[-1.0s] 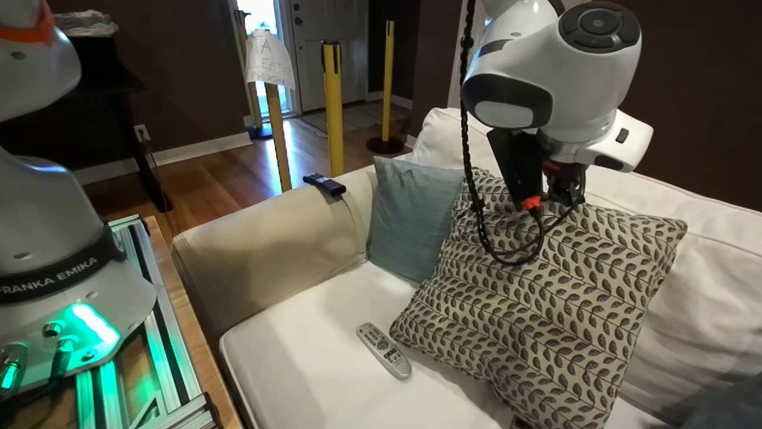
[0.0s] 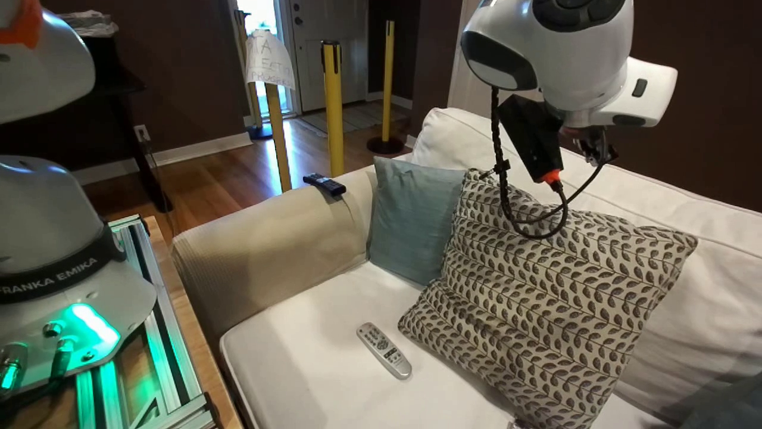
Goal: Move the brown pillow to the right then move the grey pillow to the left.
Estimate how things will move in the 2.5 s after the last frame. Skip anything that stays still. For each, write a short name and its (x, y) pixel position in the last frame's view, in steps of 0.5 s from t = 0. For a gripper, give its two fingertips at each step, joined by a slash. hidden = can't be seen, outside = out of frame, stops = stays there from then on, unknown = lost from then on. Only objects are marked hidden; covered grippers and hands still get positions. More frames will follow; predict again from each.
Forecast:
gripper: (591, 160)/(580, 144) (585, 150)/(558, 115) (564, 147)/(528, 113) (546, 150)/(500, 129) (537, 143)/(488, 131) (540, 130)/(492, 121)

